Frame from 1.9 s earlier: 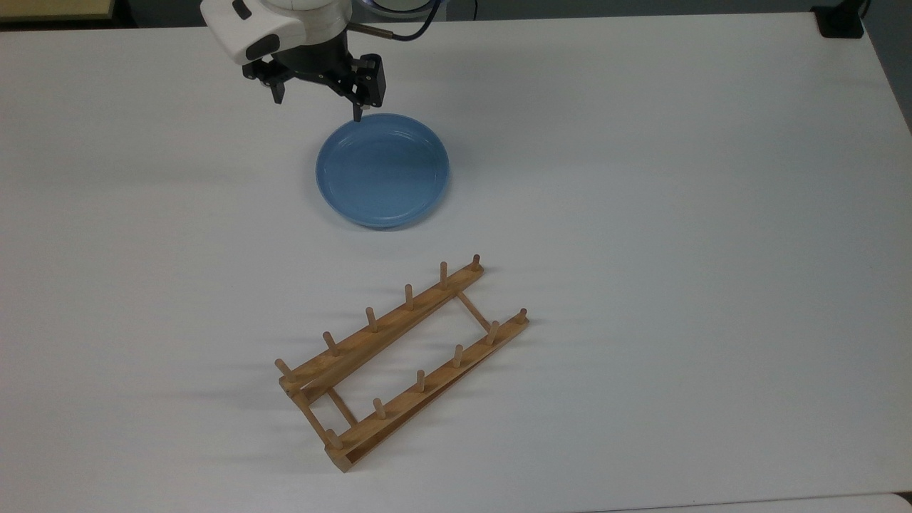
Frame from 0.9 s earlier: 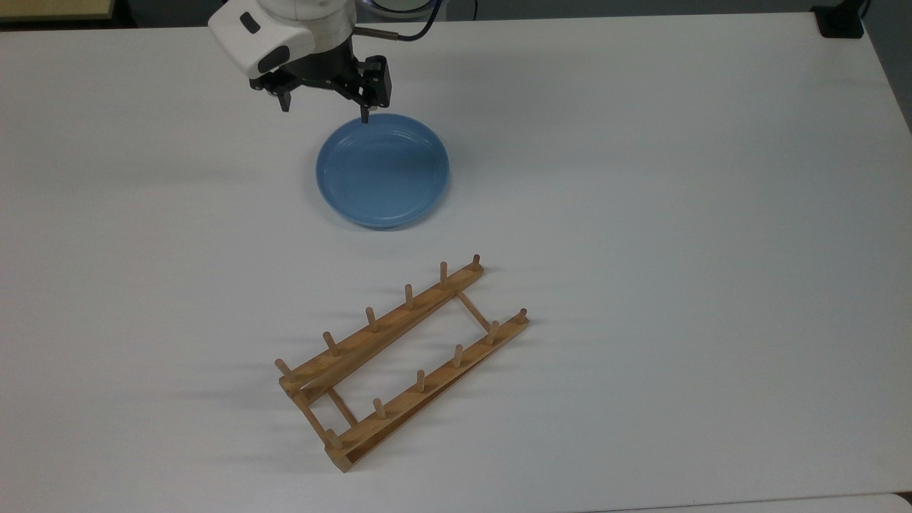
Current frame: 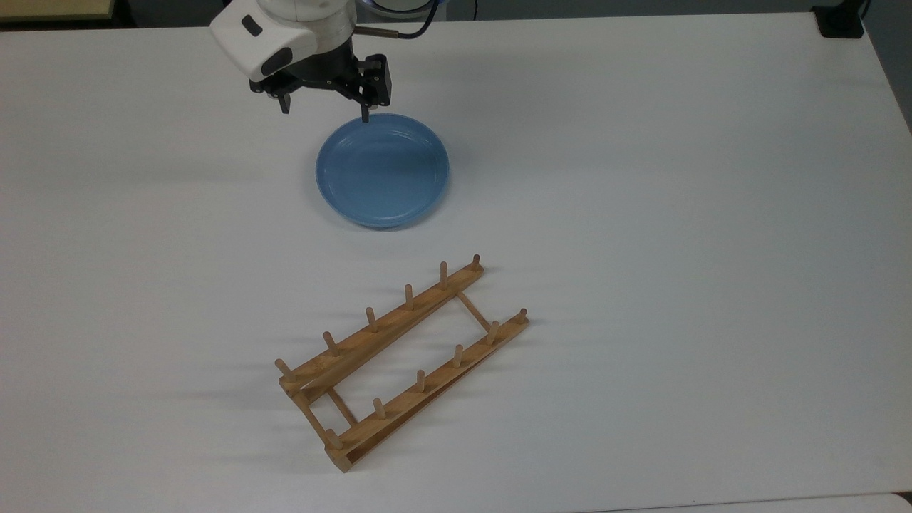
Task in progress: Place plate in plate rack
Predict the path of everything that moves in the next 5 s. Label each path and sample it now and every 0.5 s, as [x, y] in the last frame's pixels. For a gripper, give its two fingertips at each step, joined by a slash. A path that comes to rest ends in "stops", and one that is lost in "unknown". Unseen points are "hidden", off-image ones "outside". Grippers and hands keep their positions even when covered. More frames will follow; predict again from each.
blue plate: [382, 171] [382, 171] [382, 171] [382, 171] [382, 171] [384, 171] [393, 179] [395, 185] [376, 167] [341, 172] [376, 210]
gripper: [290, 108]/[362, 117] [297, 126]/[366, 134] [330, 164]/[392, 162] [316, 189]/[372, 184] [317, 199]/[358, 188] [320, 200]/[351, 191] [328, 203]/[342, 199] [330, 203]/[336, 201] [309, 180]/[313, 178] [261, 165]/[265, 164] [290, 181]/[295, 181]

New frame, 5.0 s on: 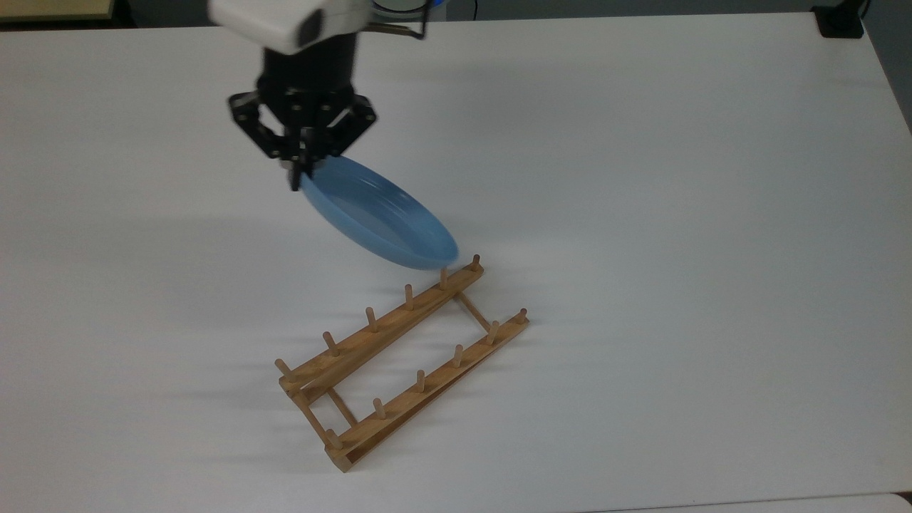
blue plate: [378, 211] [459, 228] [469, 260] [482, 276] [483, 276] [486, 276] [487, 277] [502, 255] [492, 248] [473, 257] [473, 268]
wooden plate rack: [399, 361] [399, 361] [398, 361] [394, 364] [392, 366] [393, 367] [393, 375] stops
gripper: [293, 181]/[298, 181] [389, 188]/[394, 189] [412, 236]/[416, 237] [430, 250]/[434, 250] [436, 251]/[439, 252] [444, 252]/[447, 253] [443, 252]/[447, 253] [470, 217]/[473, 219] [463, 204]/[465, 205] [445, 213]/[447, 215] [444, 229]/[447, 230]

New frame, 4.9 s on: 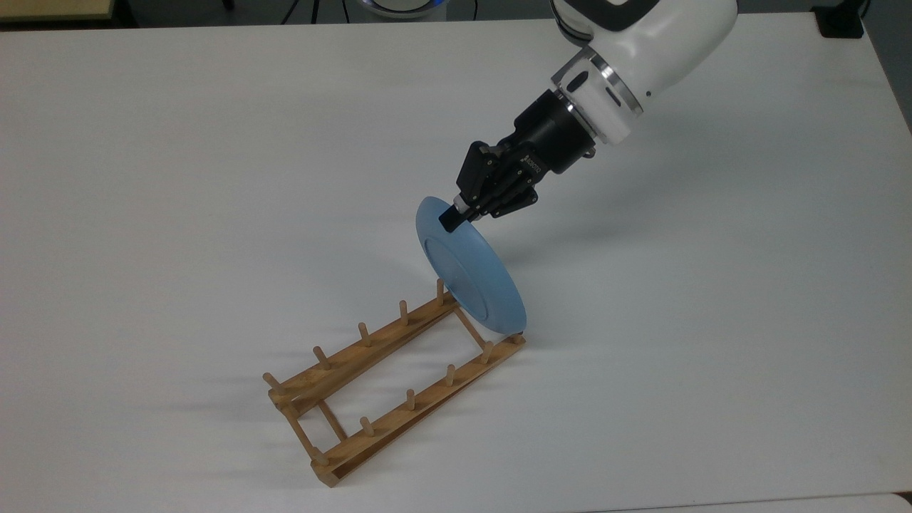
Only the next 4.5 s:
blue plate: [472, 266] [479, 276] [487, 286] [493, 296] [487, 302] stops
gripper: [445, 226]/[447, 228] [447, 234]/[450, 236] [456, 247]/[458, 248] [460, 258]/[462, 259] [459, 262]/[466, 267] [447, 263]/[459, 270] [447, 261]/[461, 270] [471, 234]/[499, 250] [510, 212]/[553, 228] [509, 124]/[589, 138]

